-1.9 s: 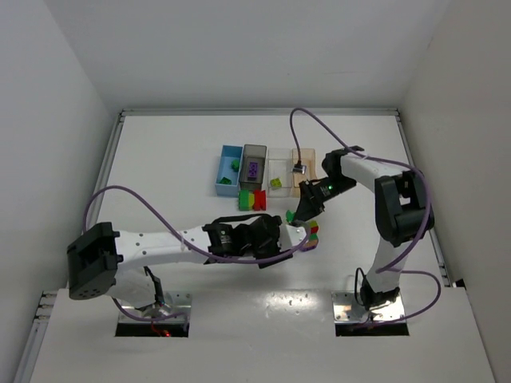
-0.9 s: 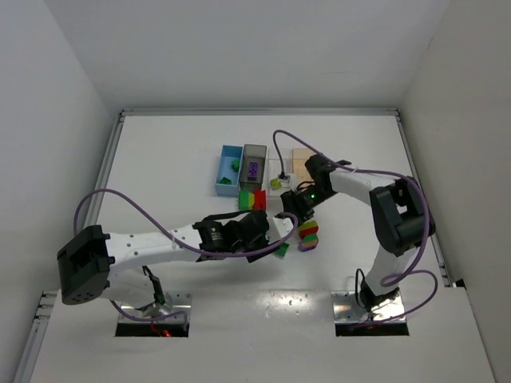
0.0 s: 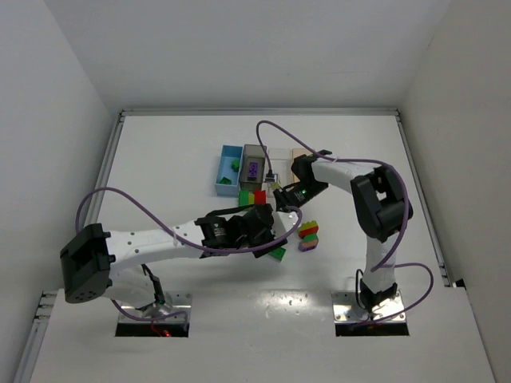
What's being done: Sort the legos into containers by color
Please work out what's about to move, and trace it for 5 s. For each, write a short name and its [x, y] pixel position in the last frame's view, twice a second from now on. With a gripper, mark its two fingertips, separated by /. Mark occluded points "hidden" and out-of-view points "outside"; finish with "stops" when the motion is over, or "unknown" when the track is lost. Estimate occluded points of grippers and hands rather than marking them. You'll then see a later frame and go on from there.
red rounded brick: hidden [285, 210] [293, 177] [298, 162] [304, 172] [308, 177] [309, 178] [309, 178] hidden hidden hidden
robot's left gripper: [263, 223]/[271, 242] [254, 229]/[262, 248] [237, 213]/[249, 229] [228, 187]/[243, 201] [223, 177]/[240, 187] [213, 164]/[232, 163] [201, 158]/[217, 149] [195, 158]/[210, 146] [197, 157]/[211, 145] stops
robot's right gripper: [273, 234]/[273, 234] [285, 224]/[286, 223] [292, 195]/[297, 192] [297, 174]/[305, 173] [294, 176]/[312, 172] [286, 174]/[304, 169] [270, 151]/[287, 149] [230, 149]/[246, 152] [205, 161]/[220, 162] [200, 158]/[214, 159] [207, 158]/[213, 159]

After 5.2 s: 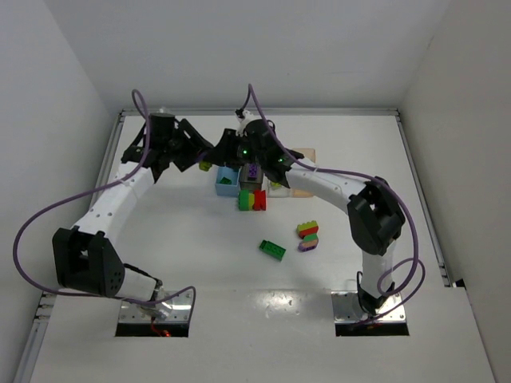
lime green brick: [205, 164] [249, 165] [293, 166] [304, 169] [302, 167] [290, 160] [277, 155] [276, 165] stops
purple brick: [203, 157] [218, 156] [233, 155] [252, 167] [252, 174] [252, 177] stops
robot's left gripper: [198, 158]/[211, 146] [189, 142]/[203, 130] [226, 151]/[243, 148] [242, 160]/[259, 161] [240, 159]/[264, 161] [227, 125]/[255, 129] [199, 136]/[228, 142] [200, 140]/[228, 146] [238, 201]/[249, 224] [262, 237]/[259, 258] [281, 233]/[276, 251]
robot's right gripper: [206, 158]/[212, 159] [221, 167]/[228, 166] [293, 160]/[300, 161] [305, 163]/[312, 164] [303, 162]/[310, 163] [290, 144]/[297, 145] [277, 148]/[284, 148] [274, 149]/[288, 149] [290, 143]/[305, 139] [329, 197]/[345, 193] [335, 197]/[351, 193]

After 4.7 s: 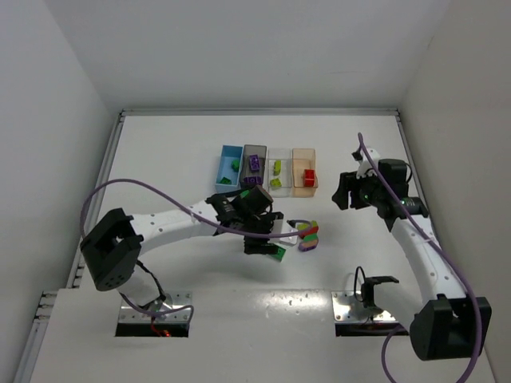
robot's left gripper: [270, 234]/[266, 254] [282, 241]/[275, 257] [281, 247]/[273, 263] [284, 245]/[277, 260] [282, 247]/[275, 261] [283, 244]/[278, 255] [283, 243]/[277, 257] [283, 240]/[277, 255] [280, 242]/[273, 258] stops

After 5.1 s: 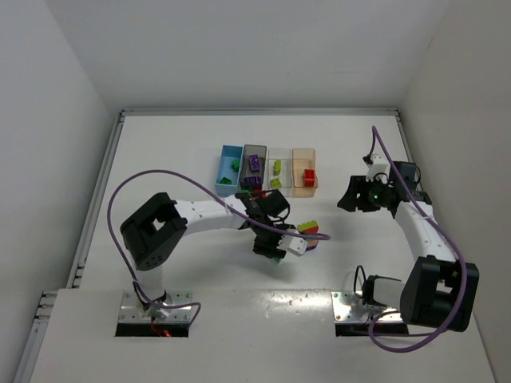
flat green plate: [272, 251] [272, 251] [275, 209] [273, 193] [271, 192] [270, 193] [270, 195] [270, 200] [270, 203] [269, 202] [255, 178]
small green brick: hidden hidden [282, 204] [281, 190] [278, 188] [276, 189] [276, 191] [278, 195] [279, 197] [279, 199] [284, 208]
small green brick: hidden hidden [270, 213] [270, 203] [267, 201] [266, 203] [266, 205] [268, 208] [268, 211] [267, 210] [254, 186]
robot's left gripper: [278, 244]/[272, 258] [276, 248]/[272, 257] [276, 206]/[278, 212] [276, 192]/[277, 195] [272, 192]/[273, 195] [271, 193]/[272, 196] [272, 196]/[272, 199] [274, 200]/[275, 203] [273, 198]/[275, 203] [273, 200]/[274, 203] [257, 174]/[259, 177]
robot's right gripper: [338, 204]/[352, 203] [338, 204]/[351, 203] [312, 207]/[317, 206] [286, 196]/[287, 194] [279, 195]/[280, 191] [281, 199]/[281, 194] [279, 201]/[279, 195] [278, 198]/[278, 195] [278, 202]/[278, 199] [279, 204]/[279, 201] [283, 213]/[283, 210]

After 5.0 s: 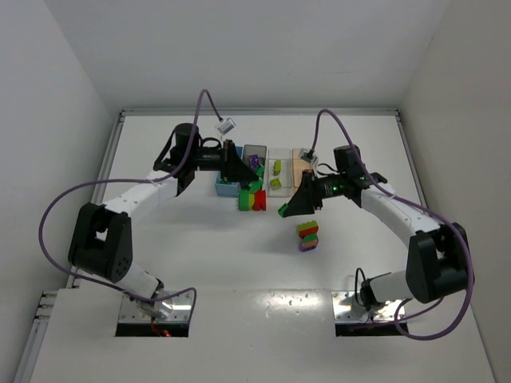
flat green plate: [256, 179] [226, 163] [192, 156] [188, 158] [194, 160] [204, 164] [209, 168] [209, 170] [202, 153] [215, 153] [225, 164]
small green brick: [284, 210] [273, 179] [239, 166] [230, 177] [233, 179] [233, 179] hidden hidden [233, 179] stops
small green brick: [255, 187] [228, 171] [197, 164] [193, 166] [199, 167] [208, 172] [213, 176] [212, 178] [231, 181] [253, 169] [263, 162]
robot's left gripper: [257, 175]/[259, 178] [232, 164]/[235, 166] [185, 151]/[191, 153] [186, 157]/[191, 158] [193, 158]/[197, 158] [206, 162]/[207, 163] [211, 166]/[213, 167] [210, 167]/[212, 168] [194, 152]/[197, 152] [216, 154]/[223, 154] [221, 160]/[229, 161]
robot's right gripper: [283, 213]/[283, 210] [278, 192]/[281, 189] [231, 166]/[235, 163] [225, 173]/[232, 169] [225, 171]/[231, 164] [215, 179]/[215, 172] [209, 183]/[209, 177] [210, 181]/[209, 179] [227, 188]/[227, 186] [253, 171]/[257, 168] [261, 168]/[266, 165]

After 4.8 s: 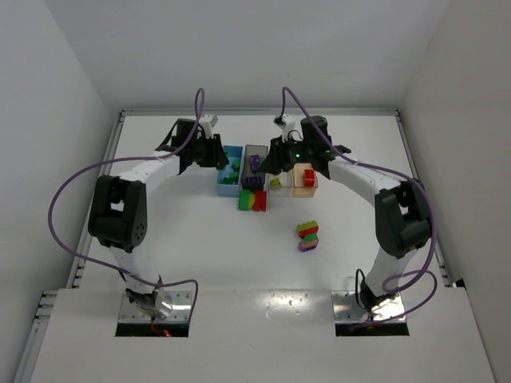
flat green plate: [224, 160] [228, 171] [227, 172] [227, 172] [227, 172] [227, 172] hidden [227, 172] stops
small green brick: [263, 165] [263, 157] [240, 157] [230, 158] [229, 160] [229, 163] hidden [229, 163] stops
robot's left gripper: [222, 161]/[229, 162] [221, 159]/[235, 160] [166, 123]/[187, 120] [168, 144]/[189, 140] [173, 146]/[194, 145] [195, 151]/[214, 159] [246, 188]/[258, 205] [291, 200]/[302, 217] [305, 216]/[318, 232] [307, 220]/[321, 234] [305, 221]/[314, 229]
robot's right gripper: [260, 169]/[264, 166] [259, 162]/[264, 159] [230, 148]/[235, 146] [227, 159]/[233, 156] [224, 160]/[237, 153] [257, 147]/[270, 136] [327, 226]/[339, 212] [363, 213]/[382, 204] [381, 191]/[410, 188] [379, 192]/[408, 189] [375, 194]/[403, 190]

